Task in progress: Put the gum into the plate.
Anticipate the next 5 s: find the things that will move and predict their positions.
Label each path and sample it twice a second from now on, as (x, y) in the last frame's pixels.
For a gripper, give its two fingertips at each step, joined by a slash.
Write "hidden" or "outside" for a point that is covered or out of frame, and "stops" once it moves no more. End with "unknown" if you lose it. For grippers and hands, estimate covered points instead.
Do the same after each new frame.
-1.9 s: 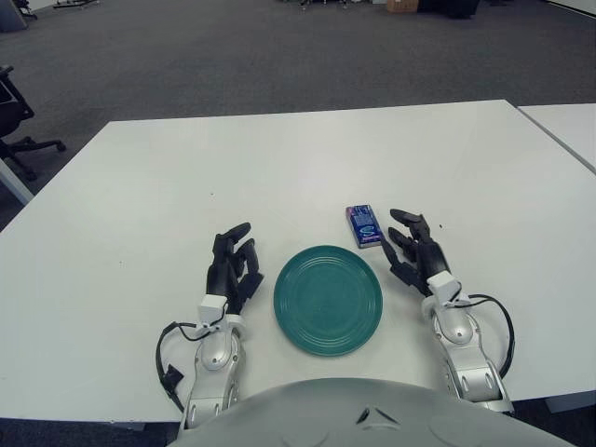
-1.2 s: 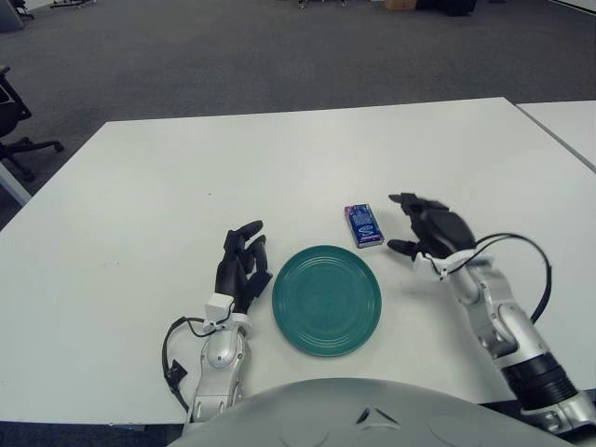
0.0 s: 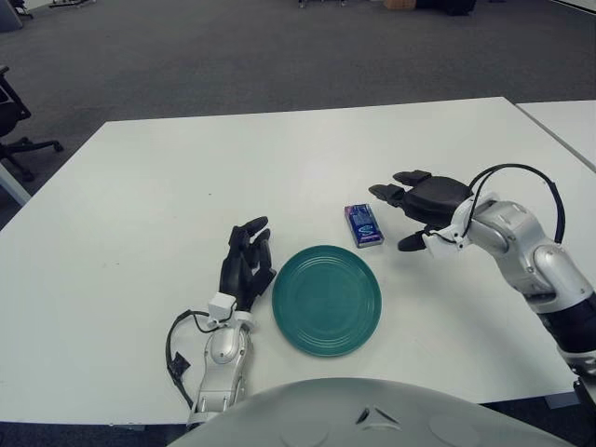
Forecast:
right gripper: (399, 246)/(370, 189) (411, 227)/(368, 174) (413, 214)/(351, 172) (405, 219)/(345, 190) (398, 223)/(340, 207) (393, 229)/(336, 222) (392, 239)/(336, 233) (391, 249)/(336, 243) (390, 250)/(336, 243) (391, 243)/(336, 232) (387, 238)/(336, 227)

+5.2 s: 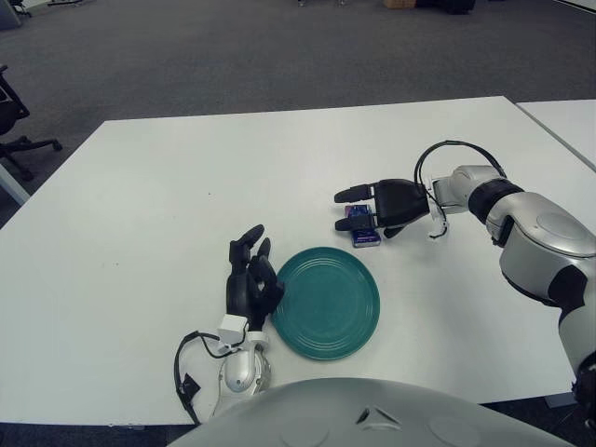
blue gum pack: (362, 225) (362, 225) (361, 225) (359, 225) (359, 225) (358, 215) (356, 200) (354, 185) (352, 184) (349, 188) (339, 191)
right gripper: (386, 236)/(335, 225) (383, 236)/(334, 228) (380, 237)/(332, 229) (377, 238)/(332, 229) (377, 236)/(339, 228) (376, 226)/(340, 217) (374, 210)/(338, 198) (372, 193)/(336, 180) (372, 191)/(336, 177) (373, 192)/(336, 177) (367, 195)/(332, 183)

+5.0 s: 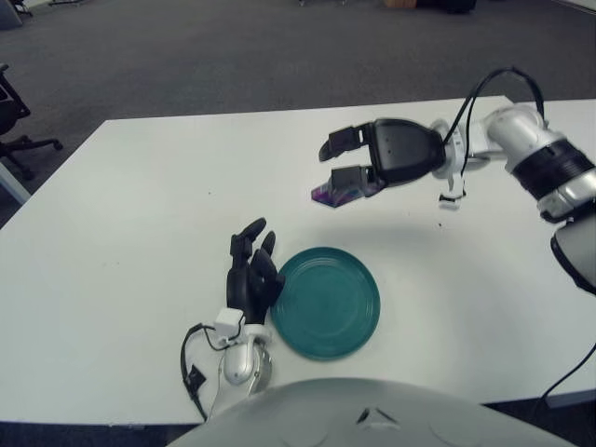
blue gum pack: (339, 191) (332, 225) (328, 253) (328, 277) (334, 300) (344, 331) (336, 341) stops
left gripper: (272, 232)/(264, 220) (277, 229)/(266, 217) (275, 228)/(262, 217) (269, 229)/(256, 218) (265, 232)/(249, 221) (264, 233)/(247, 223) (268, 231)/(251, 220) (265, 227)/(256, 214) stops
right gripper: (367, 195)/(332, 183) (358, 229)/(325, 223) (355, 252)/(318, 248) (354, 269)/(312, 263) (359, 275)/(299, 260) (365, 278)/(293, 259) (371, 279)/(298, 244) (362, 249)/(324, 181) (374, 196)/(367, 145) (393, 193)/(397, 170) (386, 230)/(395, 209)

